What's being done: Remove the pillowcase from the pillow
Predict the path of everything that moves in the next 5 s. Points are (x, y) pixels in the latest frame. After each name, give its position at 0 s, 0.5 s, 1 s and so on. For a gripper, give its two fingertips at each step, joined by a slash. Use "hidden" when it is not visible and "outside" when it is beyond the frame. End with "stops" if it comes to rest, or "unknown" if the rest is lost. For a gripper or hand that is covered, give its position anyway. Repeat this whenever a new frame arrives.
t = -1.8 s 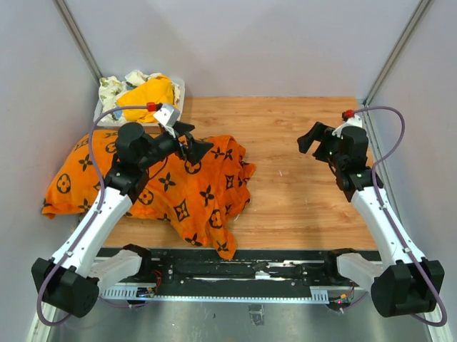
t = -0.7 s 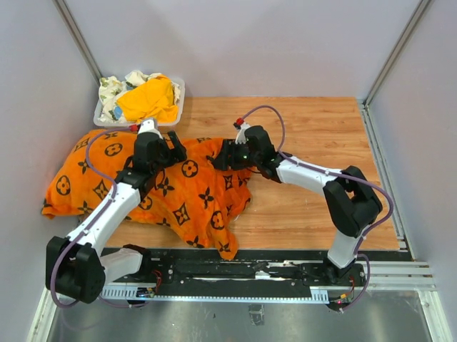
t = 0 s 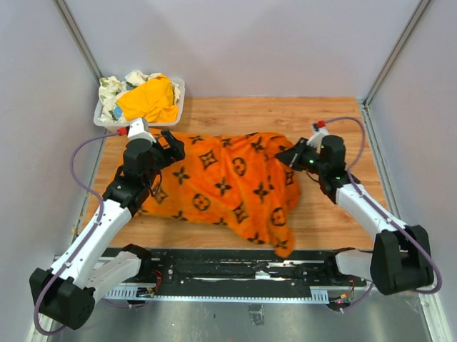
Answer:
orange patterned pillowcase: (220, 181) (229, 180) (225, 177) (209, 155) (201, 145) stops
robot's left gripper: (159, 150)/(182, 142) (163, 163)/(182, 156) (171, 143)/(172, 143) (171, 98)/(171, 98) (166, 103)/(192, 102) (231, 126)/(251, 145) (244, 149)/(260, 168) (237, 148)/(255, 164) (209, 134)/(231, 149) stops
robot's right gripper: (276, 156)/(277, 156) (288, 155)/(288, 156) (288, 155)/(289, 155) (275, 152)/(276, 152) (260, 148)/(277, 150) (271, 158)/(289, 160) (272, 166)/(291, 169) (272, 168)/(290, 170) (272, 169)/(289, 172) (251, 165)/(269, 162) (246, 156)/(253, 155)

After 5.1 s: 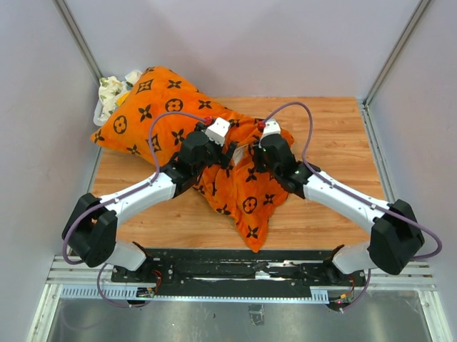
orange patterned pillowcase: (199, 148) (198, 146) (198, 145) (198, 145) (197, 145) (197, 144) (194, 145) (189, 147) (185, 148) (180, 147) (175, 146)
white pillow: (194, 139) (194, 139) (194, 139) (194, 139) (194, 138) (194, 138) (191, 138) (186, 138) (181, 139) (178, 138) (175, 136)
robot's left gripper: (210, 136)/(232, 148) (212, 136)/(234, 148) (242, 145)/(255, 167) (270, 166)/(276, 189) (255, 152)/(274, 164) (246, 152)/(267, 161) (246, 152)/(247, 152) (237, 148)/(237, 149) (225, 150)/(226, 151) (212, 145)/(213, 145) (210, 147)/(211, 147)
robot's right gripper: (255, 158)/(258, 157) (292, 180)/(293, 181) (280, 181)/(280, 181) (282, 179)/(283, 179) (286, 181)/(287, 181) (287, 181)/(287, 181) (275, 180)/(294, 180) (262, 144)/(282, 140) (249, 149)/(261, 145) (283, 152)/(285, 152) (256, 165)/(273, 165)

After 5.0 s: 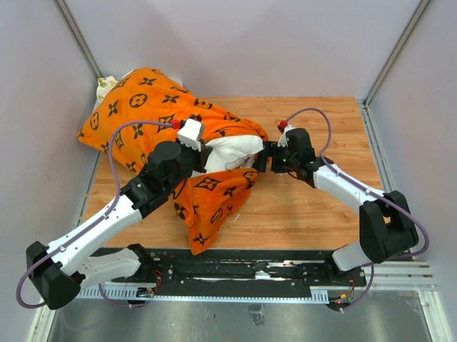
orange patterned pillowcase: (175, 146) (177, 141) (177, 136) (178, 128) (184, 109) (190, 103) (187, 103) (185, 105) (177, 116) (174, 117) (168, 119)
white pillow: (175, 136) (177, 132) (178, 127) (179, 118) (185, 98) (186, 91) (185, 93) (184, 95) (178, 104) (174, 105) (169, 108)
robot's left gripper: (210, 146)/(211, 146) (215, 138)/(216, 138) (223, 127)/(223, 128) (224, 117)/(225, 117) (215, 70)/(216, 71) (205, 61)/(206, 61) (206, 64)/(207, 64) (208, 65)/(209, 65) (209, 71)/(210, 71) (201, 70)/(202, 70) (192, 73)/(193, 73)
robot's right gripper: (255, 165)/(273, 165) (269, 147)/(291, 142) (219, 176)/(235, 166) (227, 171)/(228, 171) (235, 218)/(237, 217) (231, 198)/(248, 183) (250, 171)/(273, 153) (232, 161)/(233, 160) (228, 189)/(229, 188) (230, 192)/(234, 189) (235, 159)/(255, 143)

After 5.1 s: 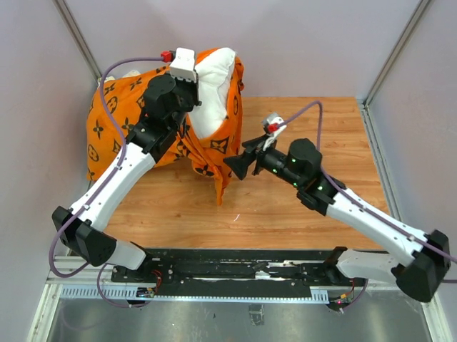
orange patterned pillowcase: (167, 120) (167, 118) (164, 119) (163, 136) (169, 158) (180, 170) (181, 176) (183, 178) (187, 171) (190, 162) (187, 162)
white pillow: (167, 109) (168, 108) (168, 109) (170, 131) (176, 158) (187, 171) (196, 178) (202, 179) (205, 165) (206, 147) (203, 147)
robot's left gripper: (195, 76)/(196, 76) (195, 76)/(195, 76) (195, 79)/(196, 79) (199, 87)/(200, 87) (226, 158)/(226, 159) (225, 167)/(225, 168) (226, 175)/(226, 176) (241, 198)/(241, 199) (239, 149)/(240, 150) (237, 111)/(238, 112) (234, 109)/(235, 109)
robot's right gripper: (224, 158)/(241, 144) (221, 162)/(221, 162) (251, 163)/(251, 163) (254, 155)/(269, 150) (253, 118)/(267, 115) (242, 143)/(249, 129) (233, 145)/(233, 145) (221, 139)/(222, 139) (265, 107)/(282, 104) (279, 127)/(291, 135) (260, 120)/(263, 127)

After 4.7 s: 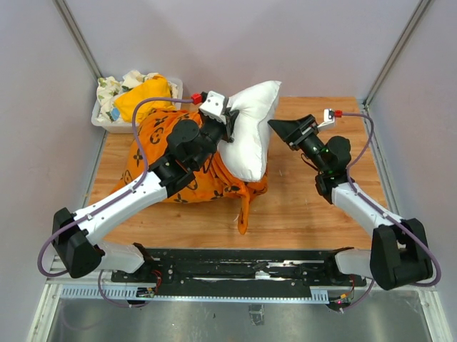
orange patterned pillowcase: (190, 161) (185, 163) (182, 164) (199, 163) (222, 161) (221, 159) (239, 152) (250, 148) (247, 148) (242, 149) (241, 149)
white pillow: (206, 145) (202, 149) (200, 151) (218, 149) (244, 146) (245, 144) (262, 139) (272, 136) stops
robot's left gripper: (236, 108)/(237, 108) (233, 112)/(233, 112) (242, 125)/(243, 126) (187, 107)/(209, 111) (191, 137)/(209, 135) (192, 132)/(194, 132) (157, 143)/(163, 140) (186, 154)/(200, 151) (191, 156)/(191, 156) (169, 156)/(169, 156) (158, 157)/(158, 157)
robot's right gripper: (269, 120)/(276, 128) (254, 121)/(257, 127) (246, 131)/(251, 134) (288, 123)/(289, 124) (298, 123)/(300, 124) (308, 122)/(309, 123) (336, 111)/(337, 113) (336, 112)/(337, 114) (335, 114)/(337, 116) (335, 115)/(336, 117) (339, 116)/(340, 118)

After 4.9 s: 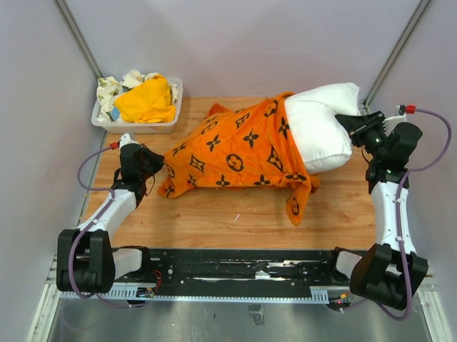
orange patterned pillowcase: (239, 149) (255, 146) (259, 143) (260, 140) (248, 141) (236, 142) (233, 144) (224, 144) (220, 147) (231, 154) (237, 158)
white pillow: (273, 138) (287, 132) (286, 128) (283, 126) (277, 128) (270, 129) (264, 126) (253, 127) (256, 128) (269, 125) (276, 123)
robot's left gripper: (161, 157)/(161, 157) (152, 163)/(155, 161) (190, 177)/(209, 171) (198, 183)/(206, 180) (175, 168)/(175, 168) (158, 172)/(159, 170) (173, 133)/(193, 127) (195, 129)/(200, 128) (164, 132)/(164, 132) (192, 154)/(195, 153) (191, 146)/(215, 146)
robot's right gripper: (339, 116)/(340, 118) (354, 109)/(354, 111) (348, 103)/(349, 105) (344, 102)/(345, 104) (340, 105)/(341, 107) (335, 111)/(336, 113) (318, 95)/(319, 96) (305, 100)/(307, 101) (314, 96)/(314, 97) (314, 92)/(314, 93) (313, 87)/(314, 88)

